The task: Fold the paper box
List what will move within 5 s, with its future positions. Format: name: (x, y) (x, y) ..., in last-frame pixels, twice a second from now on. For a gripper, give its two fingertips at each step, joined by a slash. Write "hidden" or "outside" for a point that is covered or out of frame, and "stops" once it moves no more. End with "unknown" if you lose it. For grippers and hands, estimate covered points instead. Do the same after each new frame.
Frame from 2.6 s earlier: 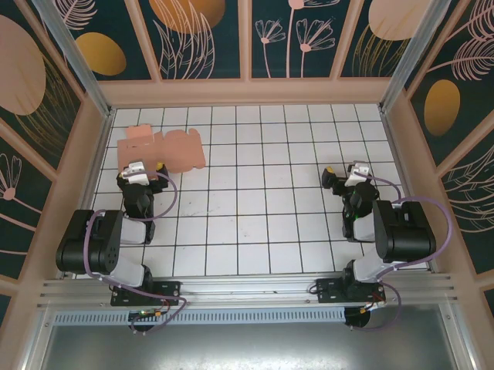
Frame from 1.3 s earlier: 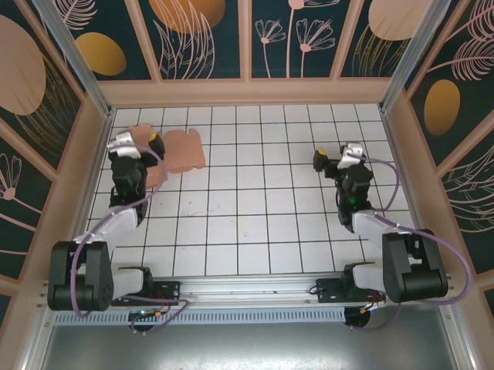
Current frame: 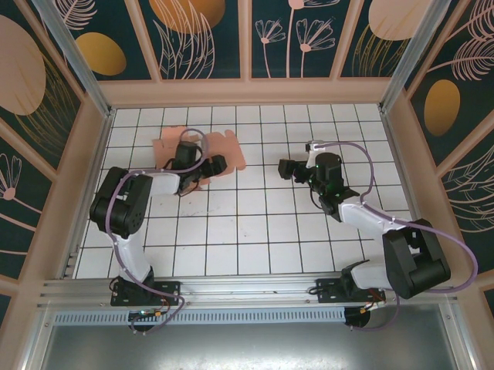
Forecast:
pink paper box: (197, 154) (212, 165) (212, 165) (233, 166) (242, 169) (243, 170) (236, 173) (227, 176) (223, 177) (225, 175) (227, 177)
robot's left gripper: (206, 168)/(223, 163) (204, 143)/(224, 137) (180, 167)/(197, 161) (207, 170)/(221, 169) (221, 152)/(235, 150) (219, 154)/(233, 152) (206, 169)/(219, 164) (199, 189)/(212, 181) (194, 153)/(212, 146) (191, 163)/(211, 156) (186, 160)/(209, 156)
robot's right gripper: (283, 160)/(307, 159) (280, 156)/(303, 156) (274, 160)/(296, 160) (273, 159)/(295, 159) (269, 170)/(288, 173) (248, 190)/(262, 194) (246, 192)/(252, 196) (252, 173)/(256, 175) (251, 178)/(264, 184) (248, 203)/(250, 204) (261, 183)/(261, 183)

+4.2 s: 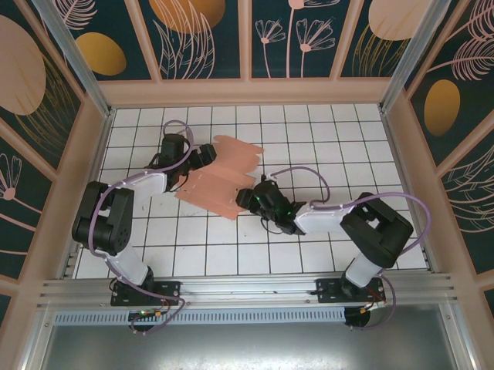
pink paper box: (221, 177) (228, 173) (220, 186) (213, 196) (214, 197) (216, 195) (221, 193) stops
robot's left gripper: (193, 159)/(212, 151) (188, 161)/(209, 155) (187, 158)/(210, 156) (190, 162)/(211, 160) (191, 177)/(204, 173) (185, 198)/(197, 192) (197, 192)/(209, 187) (210, 192)/(215, 190) (210, 191)/(215, 189) (211, 191)/(216, 189) (206, 192)/(218, 188)
robot's right gripper: (241, 195)/(254, 200) (251, 196)/(251, 196) (255, 179)/(255, 178) (250, 180)/(261, 172) (227, 212)/(239, 203) (235, 196)/(247, 193) (246, 178)/(261, 177) (248, 183)/(261, 186) (257, 177)/(268, 181) (253, 181)/(255, 181) (252, 181)/(252, 181)

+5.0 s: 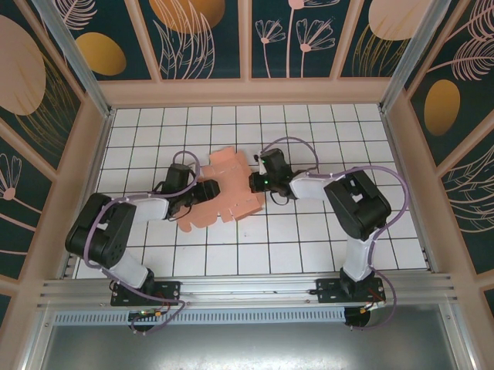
pink paper box: (220, 190) (222, 183) (225, 184) (224, 185) (225, 185) (225, 184) (222, 181) (231, 177) (222, 181) stops
robot's left gripper: (205, 192)/(218, 188) (185, 189)/(200, 182) (186, 192)/(202, 185) (194, 195)/(208, 188) (195, 193)/(209, 187) (195, 193)/(209, 187) (195, 193)/(208, 187) (194, 193)/(208, 187) (194, 194)/(208, 187) (194, 195)/(208, 188) (194, 190)/(208, 184)
robot's right gripper: (252, 181)/(252, 181) (254, 176)/(254, 176) (254, 177)/(265, 174) (246, 171)/(257, 171) (249, 174)/(264, 173) (259, 177)/(259, 177) (251, 173)/(252, 173) (266, 172)/(267, 172) (253, 173)/(254, 173) (259, 172)/(259, 172) (259, 173)/(271, 171)

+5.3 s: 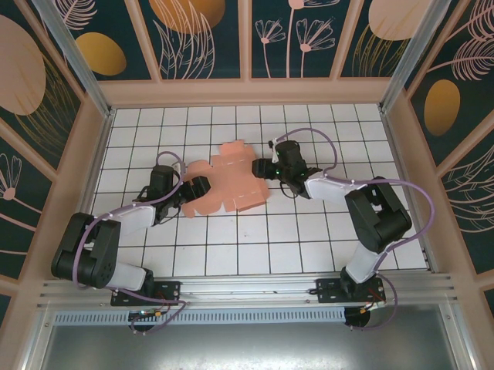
robot's left gripper: (194, 190)/(208, 183) (194, 189)/(208, 183) (198, 176)/(212, 171) (220, 133)/(236, 128) (235, 138)/(251, 134) (237, 145)/(252, 142) (237, 152)/(247, 151) (235, 135)/(249, 134) (241, 142)/(253, 140) (243, 157)/(254, 156) (246, 156)/(254, 155)
robot's right gripper: (255, 165)/(270, 164) (259, 174)/(267, 173) (260, 172)/(260, 172) stops

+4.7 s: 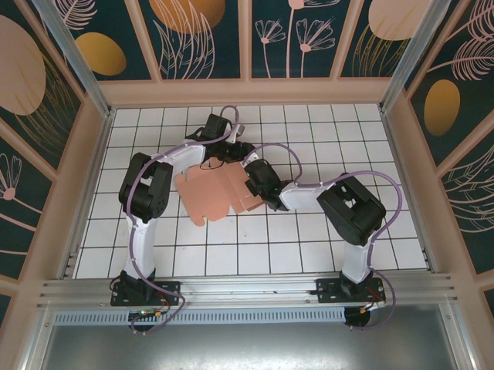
robot's left gripper: (245, 157)/(255, 155) (247, 156)/(251, 155) (247, 157)/(250, 156) (227, 156)/(245, 154) (207, 150)/(224, 146) (213, 163)/(227, 159) (223, 161)/(233, 157) (234, 173)/(244, 171) (233, 179)/(242, 178) (228, 172)/(241, 172) (198, 164)/(214, 162)

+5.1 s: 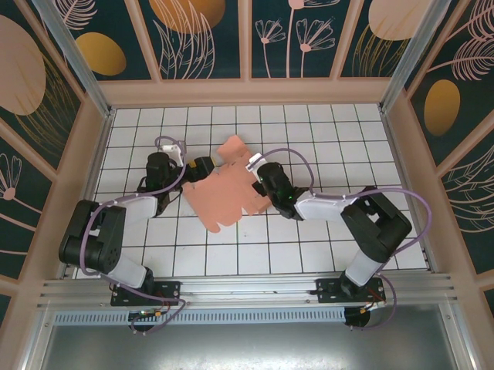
pink paper box: (227, 187) (245, 188) (252, 186) (252, 187) (251, 188) stops
robot's left gripper: (197, 163)/(213, 160) (190, 161)/(207, 155) (192, 163)/(208, 158) (198, 151)/(214, 144) (203, 148)/(218, 141) (219, 140)/(230, 138) (230, 153)/(238, 153) (229, 160)/(237, 162) (231, 163)/(239, 167) (236, 163)/(243, 168) (237, 163)/(242, 166)

